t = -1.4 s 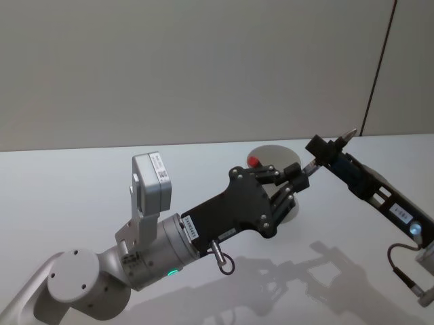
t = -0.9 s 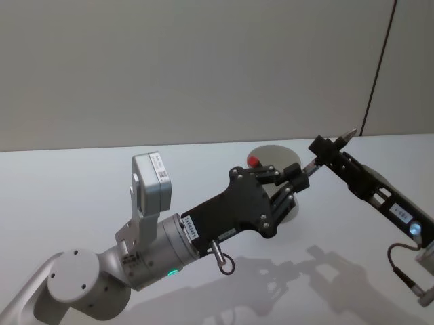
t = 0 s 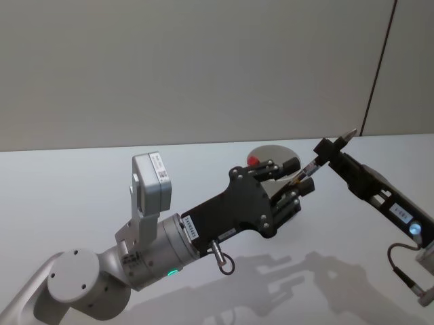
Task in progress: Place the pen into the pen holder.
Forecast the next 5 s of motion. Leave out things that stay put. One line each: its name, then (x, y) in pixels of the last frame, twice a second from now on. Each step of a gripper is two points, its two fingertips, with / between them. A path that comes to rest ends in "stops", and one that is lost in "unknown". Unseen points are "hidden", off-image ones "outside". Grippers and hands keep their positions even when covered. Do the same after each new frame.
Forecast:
black pen with silver tip: (313, 167) (313, 167) (321, 162) (336, 144) (343, 120) (334, 109) (316, 112) (300, 124) (291, 140) (283, 172) (281, 190)
robot's left gripper: (300, 166)/(310, 181) (294, 155)/(320, 191) (290, 151)/(323, 198) stops
robot's right gripper: (322, 143)/(324, 143) (322, 143)/(324, 143) (331, 138)/(334, 138) (349, 122)/(353, 121) (354, 98)/(359, 96) (338, 88)/(344, 84) (315, 93)/(322, 89) (299, 105)/(305, 101) (287, 117)/(293, 114) (274, 124)/(292, 113) (265, 129)/(302, 108)

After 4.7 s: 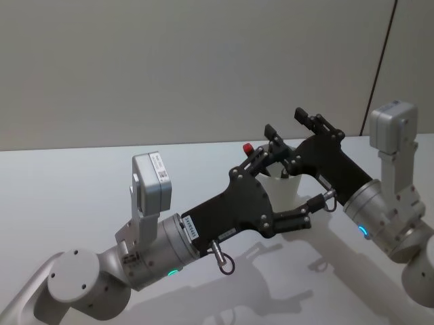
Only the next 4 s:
robot's left gripper: (290, 151)/(323, 198) (290, 151)/(323, 198) (289, 150)/(323, 198) (272, 141)/(308, 181) (247, 132)/(285, 164) (218, 123)/(259, 150) (188, 116)/(231, 139) (180, 114)/(224, 136) (180, 114)/(224, 136)
robot's right gripper: (269, 126)/(295, 112) (268, 126)/(311, 103) (296, 112)/(342, 92) (320, 136)/(366, 120) (334, 150)/(380, 135) stops

